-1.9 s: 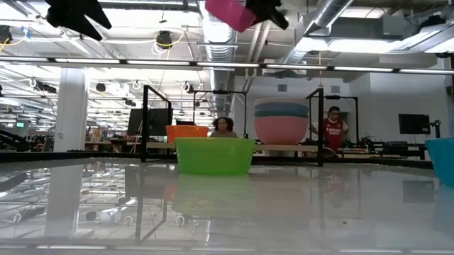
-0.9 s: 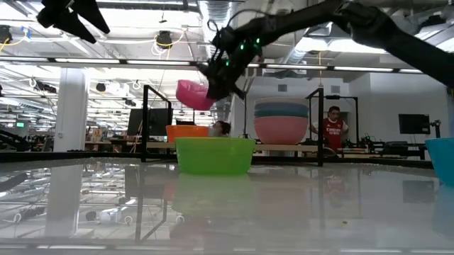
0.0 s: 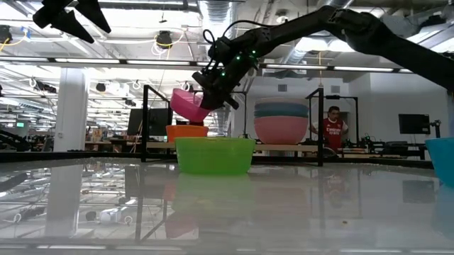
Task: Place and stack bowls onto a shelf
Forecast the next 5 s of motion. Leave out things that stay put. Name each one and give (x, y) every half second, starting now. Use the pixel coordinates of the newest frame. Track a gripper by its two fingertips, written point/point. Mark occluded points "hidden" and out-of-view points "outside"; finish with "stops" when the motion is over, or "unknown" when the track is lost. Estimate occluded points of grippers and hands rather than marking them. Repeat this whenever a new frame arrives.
small translucent pink bowl: (192, 106) (189, 115) (189, 127) (189, 128) stops
small translucent blue bowl: (448, 161) (448, 161) (448, 161) (448, 161) (448, 161) (448, 161) (448, 161) (448, 161) (447, 161) (420, 124) (290, 58)
robot's left gripper: (95, 43)/(111, 34) (95, 43)/(111, 34) (95, 43)/(110, 34) (95, 43)/(110, 34) (97, 44)/(110, 33) (120, 24)/(127, 4) outside outside outside outside outside
robot's right gripper: (200, 114)/(200, 114) (198, 123)/(199, 123) (198, 123)/(202, 125) (200, 88)/(207, 93) (268, 38)/(274, 46) (359, 37)/(368, 43) outside outside outside outside (290, 60)/(290, 60)

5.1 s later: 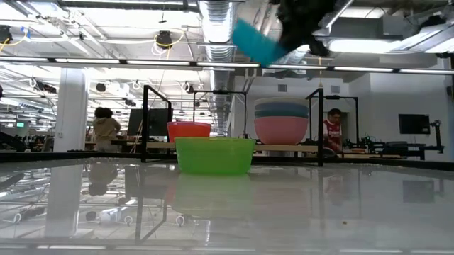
small translucent blue bowl: (259, 44) (211, 62) (191, 90) (193, 104) (194, 107) (192, 113) (194, 117) (193, 118) (193, 119) (194, 119) (194, 123)
robot's right gripper: (274, 60)/(274, 61) (215, 71)/(215, 71) (204, 103)/(204, 103) (208, 112)/(208, 113) (208, 114)/(208, 115) (204, 120)/(205, 121) (206, 121)/(211, 124) (204, 87)/(208, 92) (199, 110)/(200, 110) (198, 96)/(198, 97) (188, 108)/(188, 108)

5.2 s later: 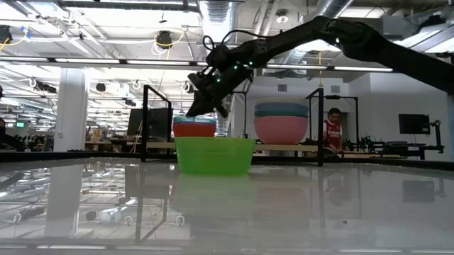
small green bowl: (215, 156) (215, 156) (215, 156) (215, 156) (214, 151) (207, 128) (201, 105) (197, 90) (201, 104) (199, 111) (196, 123)
robot's left gripper: outside outside outside outside outside outside outside (139, 3)/outside (138, 6)/outside stops
robot's right gripper: (188, 114)/(188, 115) (219, 54)/(220, 56) (263, 63)/(268, 70) (235, 126)/(245, 130) (242, 161)/(251, 162) (241, 141)/(241, 141) (211, 79)/(211, 80) (204, 95)/(204, 96) (209, 111)/(209, 111) (209, 115)/(209, 115) (204, 112)/(209, 114)

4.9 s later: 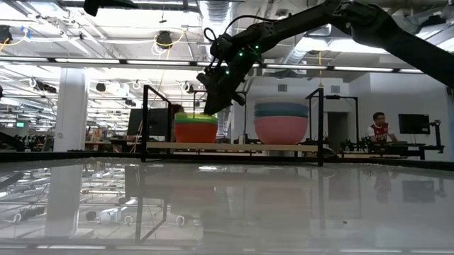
robot's left gripper: (139, 8)/outside (139, 5)/outside outside outside (98, 9)/outside (117, 55)/(115, 28) (122, 82)/(118, 57) (117, 76)/(108, 48) stops
robot's right gripper: (205, 113)/(209, 114) (205, 36)/(209, 44) outside outside outside (360, 26)/(353, 38) (358, 38)/(352, 48) (356, 63)/(351, 72) (357, 66)/(352, 75) stops

